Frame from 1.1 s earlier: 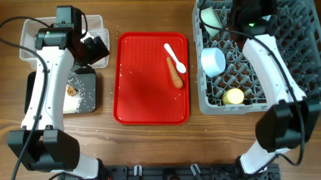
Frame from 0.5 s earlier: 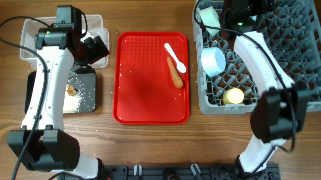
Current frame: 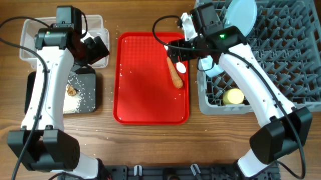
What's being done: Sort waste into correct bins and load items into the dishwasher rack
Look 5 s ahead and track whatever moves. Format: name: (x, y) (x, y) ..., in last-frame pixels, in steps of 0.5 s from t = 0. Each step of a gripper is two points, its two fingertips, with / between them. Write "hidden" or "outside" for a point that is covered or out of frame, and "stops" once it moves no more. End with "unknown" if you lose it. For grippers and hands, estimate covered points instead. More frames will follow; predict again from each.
orange carrot: (175, 73) (175, 73) (154, 73) (133, 73) (97, 71) (63, 89) (63, 78) stops
white plastic spoon: (175, 58) (175, 58) (174, 60) (174, 61) (173, 62) (173, 62) (173, 62) (173, 62) (173, 62) (172, 64) (180, 66)
robot's left gripper: (81, 67)/(104, 54) (88, 63)/(110, 50) (159, 77)/(180, 70) (164, 80)/(165, 79) (100, 62)/(102, 60) (63, 89)/(63, 87) (69, 87)/(71, 65) (109, 80)/(129, 70) (104, 76)/(129, 67) stops
robot's right gripper: (168, 54)/(189, 48) (195, 47)/(222, 44) (263, 40)/(293, 51) (262, 41)/(293, 52) (263, 41)/(293, 52) (262, 41)/(292, 52) (259, 38)/(289, 48) (190, 36)/(216, 31) (157, 54)/(174, 48) (170, 63)/(176, 61) (173, 61)/(175, 61)

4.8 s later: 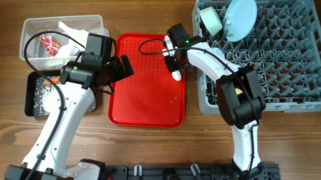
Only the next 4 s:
white plastic spoon: (172, 66) (194, 67) (216, 68) (238, 69) stops
robot's left gripper: (104, 76)/(129, 67) (104, 76)/(129, 67) (104, 76)/(129, 67) (104, 76)/(129, 67) (104, 76)/(128, 66) (104, 76)/(128, 67) (99, 74)/(125, 65) (86, 93)/(109, 90) (87, 97)/(110, 94)
robot's right gripper: (171, 67)/(173, 66) (234, 48)/(236, 48) (228, 63)/(246, 63) (244, 60)/(277, 59) (232, 81)/(262, 78) (227, 93)/(254, 90) stops

